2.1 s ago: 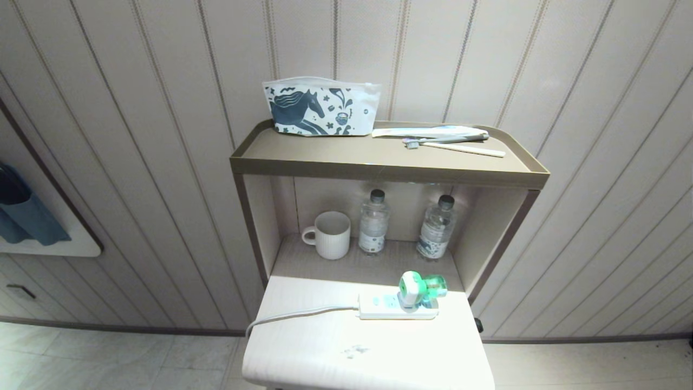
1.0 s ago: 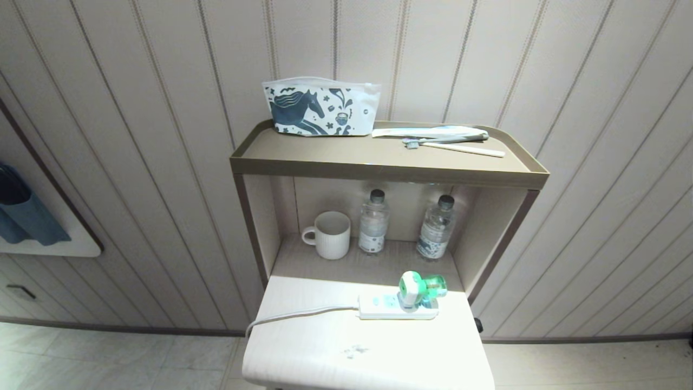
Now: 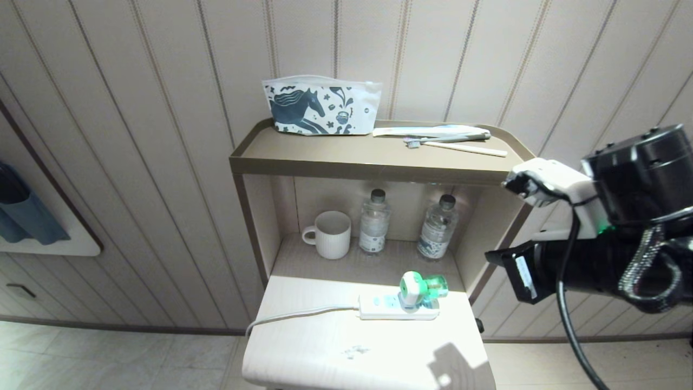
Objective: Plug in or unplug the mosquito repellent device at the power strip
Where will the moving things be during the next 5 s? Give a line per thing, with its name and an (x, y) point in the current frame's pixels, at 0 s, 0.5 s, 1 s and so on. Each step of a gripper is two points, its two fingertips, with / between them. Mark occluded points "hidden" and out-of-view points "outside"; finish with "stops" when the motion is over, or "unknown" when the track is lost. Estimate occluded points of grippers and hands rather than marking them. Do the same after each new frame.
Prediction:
robot's right gripper: (486, 259)/(488, 258) (459, 268)/(460, 267) (446, 280)/(446, 278) (440, 285)/(440, 283) (439, 291)/(439, 288) (426, 305)/(428, 271) (429, 304)/(417, 259) (429, 309)/(414, 259) (418, 309)/(404, 261) (417, 312)/(404, 264) (412, 302)/(405, 275)

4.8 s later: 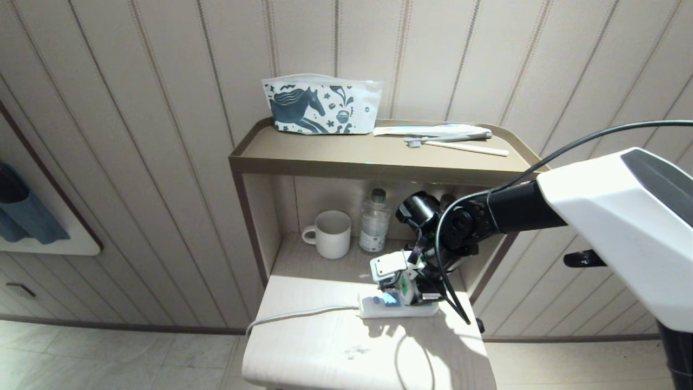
green and white mosquito repellent device: (419, 286) (420, 289) (422, 307) (420, 326) (418, 327) (416, 324) (415, 321) (417, 318) (418, 315) stops
white power strip: (398, 304) (399, 308) (402, 324) (400, 341) (398, 343) (396, 339) (395, 336) (396, 333) (397, 330) stops
robot's left gripper: outside outside outside outside outside (166, 220)/(167, 220) (292, 292)/(293, 293) (330, 342)/(331, 342) (349, 340)/(350, 341) (359, 332)/(360, 332) (367, 324)/(369, 324)
robot's right gripper: (413, 305)/(404, 271) (414, 307)/(406, 280) (421, 326)/(411, 296) (419, 343)/(408, 311) (416, 345)/(405, 313) (409, 337)/(399, 306) (410, 335)/(401, 304) (413, 331)/(404, 301) stops

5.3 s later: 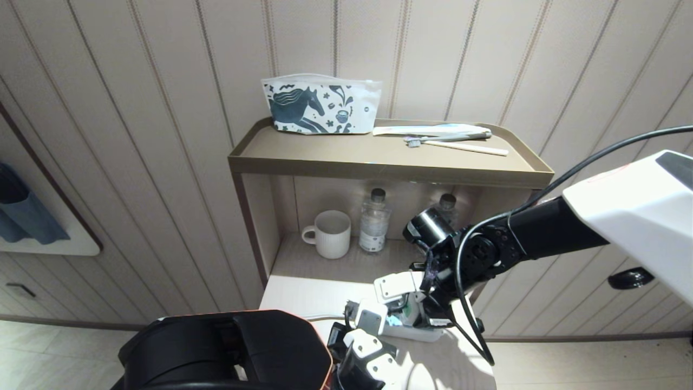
robot's left gripper: (373, 319)/(374, 319) (375, 318)/(376, 319) (354, 311)/(355, 311) (348, 296)/(349, 297) (352, 313)/(353, 314) (358, 315)/(359, 316) (361, 314)/(362, 314) (366, 311)/(367, 312) (367, 311)/(368, 311) (364, 314)/(365, 314) (345, 310)/(346, 310)

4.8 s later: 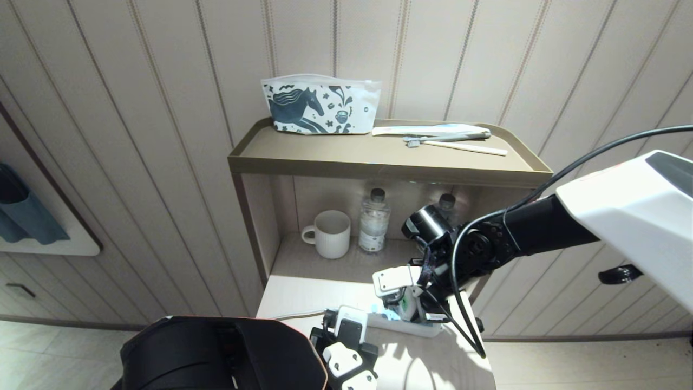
robot's left gripper: (348, 313)/(349, 313) (348, 310)/(349, 310) (401, 346)/(402, 347) (402, 348)/(404, 348) (399, 354)/(400, 355) (387, 368)/(388, 369) (337, 319)/(338, 319) (343, 305)/(344, 306) (352, 294)/(353, 294) (351, 292)/(352, 292) (314, 265)/(315, 265)

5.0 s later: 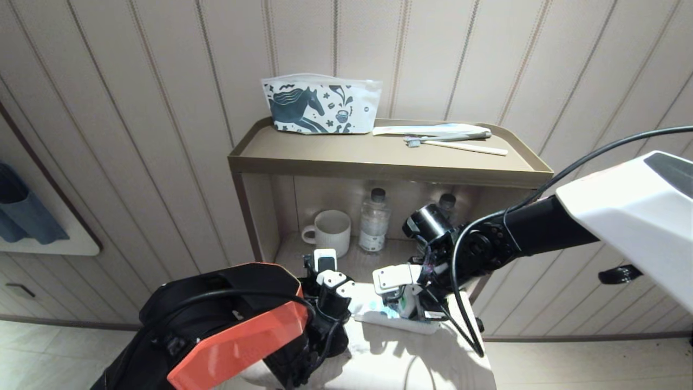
robot's left gripper: (314, 265)/(315, 265) (318, 265)/(319, 264) (331, 267)/(332, 267) (333, 267)/(334, 267) (349, 275)/(350, 275) (364, 284)/(365, 284) (348, 280)/(349, 280) (333, 268)/(334, 268) (310, 270)/(311, 270) (303, 269)/(304, 269) (349, 315)/(350, 316)
robot's right gripper: (412, 318)/(406, 290) (412, 318)/(407, 290) (412, 317)/(407, 290) (412, 317)/(406, 290) (408, 314)/(404, 286) (401, 309)/(397, 281) stops

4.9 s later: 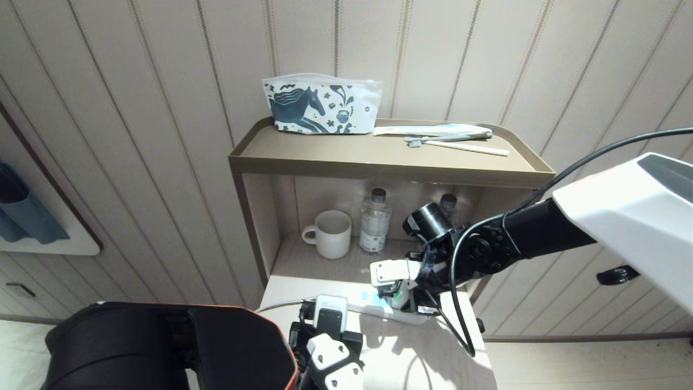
robot's left gripper: (334, 306)/(335, 306) (372, 323)/(373, 323) (407, 340)/(408, 341) (404, 342)/(405, 342) (379, 320)/(380, 320) (380, 315)/(381, 315) (377, 324)/(378, 324) (368, 333)/(369, 333) (374, 319)/(375, 319) (384, 311)/(385, 311) (383, 315)/(384, 316)
robot's right gripper: (403, 311)/(399, 284) (401, 310)/(398, 283) (401, 310)/(398, 283) (401, 311)/(398, 284) (401, 311)/(398, 285) (401, 312)/(398, 285) (404, 311)/(401, 284) (406, 305)/(404, 277) (406, 313)/(403, 284) (406, 319)/(402, 290) (407, 326)/(403, 297)

